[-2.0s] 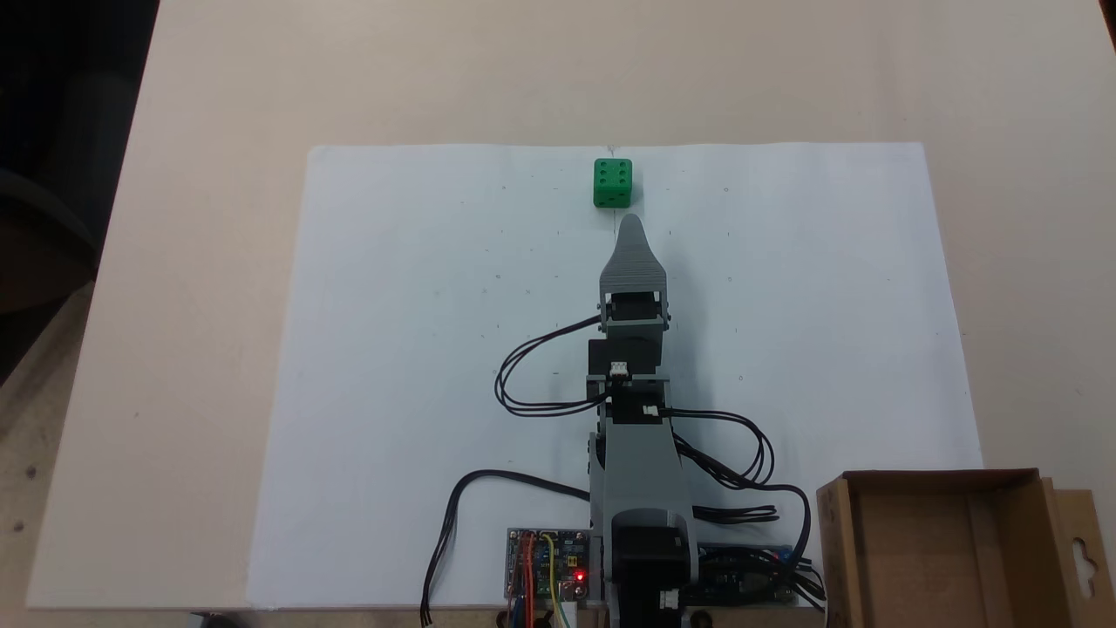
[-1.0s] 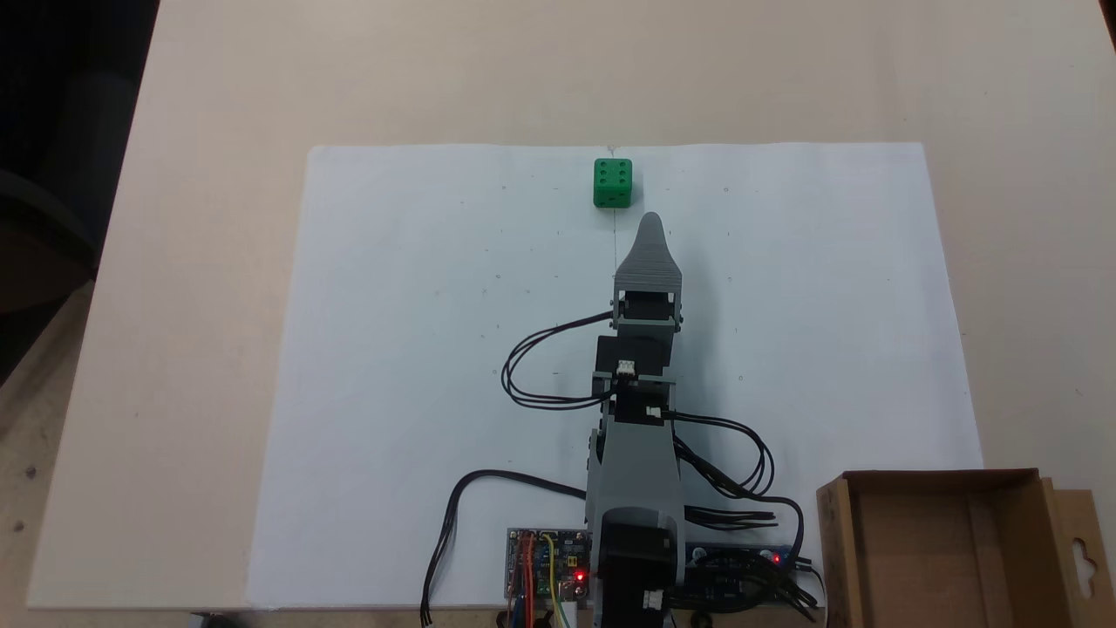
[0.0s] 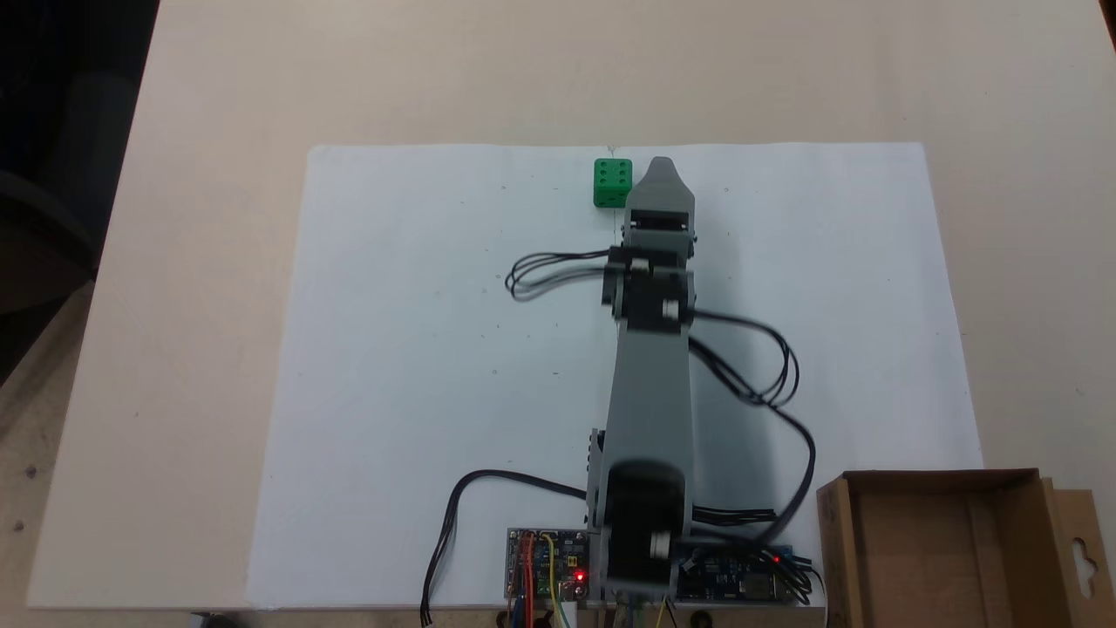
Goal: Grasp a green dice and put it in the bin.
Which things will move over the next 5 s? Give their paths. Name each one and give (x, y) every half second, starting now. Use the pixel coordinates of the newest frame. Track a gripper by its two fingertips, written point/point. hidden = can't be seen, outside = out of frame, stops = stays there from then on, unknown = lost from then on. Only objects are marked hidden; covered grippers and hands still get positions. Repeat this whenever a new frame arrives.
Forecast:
gripper: (663, 153)/(654, 205) (648, 125)/(640, 181) (632, 154)/(623, 202) (617, 138)/(609, 184) (605, 143)/(598, 189) (607, 146)/(600, 191) (618, 149)/(610, 193) (619, 154)/(610, 197) (617, 164)/(610, 198) (616, 176)/(611, 202) (625, 174)/(620, 198)

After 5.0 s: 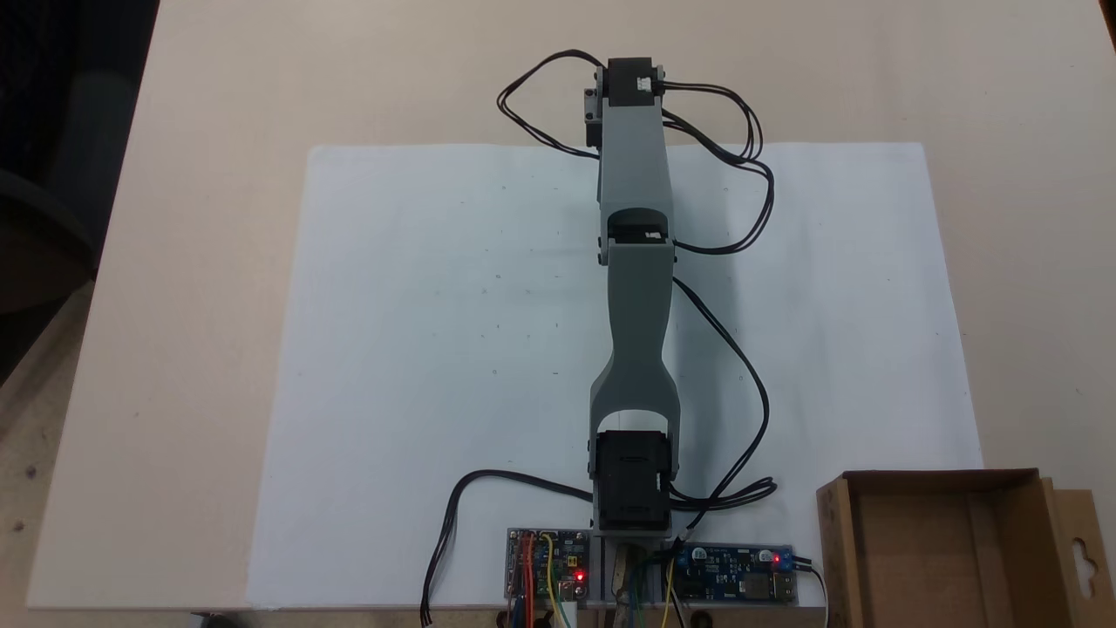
gripper: (625, 174)/(620, 198) (763, 132)/(746, 157) (952, 215)/(919, 234) (1071, 396)/(1027, 404) (1065, 520)/(1021, 523) (1010, 546)/(971, 548) (1023, 560)/(955, 560) outside/(1048, 546) (1073, 260)/(1003, 301) (895, 69)/(853, 132) (725, 21)/(707, 88)

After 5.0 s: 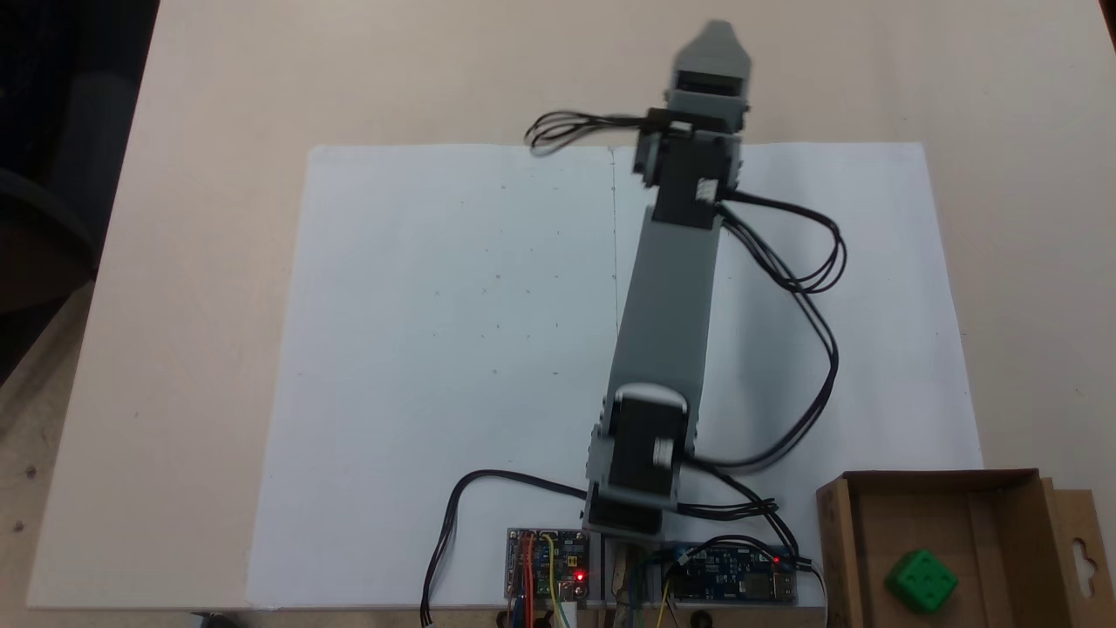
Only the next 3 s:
gripper: (725, 21)/(707, 88) (643, 125)/(635, 183) (656, 214)/(647, 264) (641, 227)/(634, 267) (636, 210)/(629, 243) stops

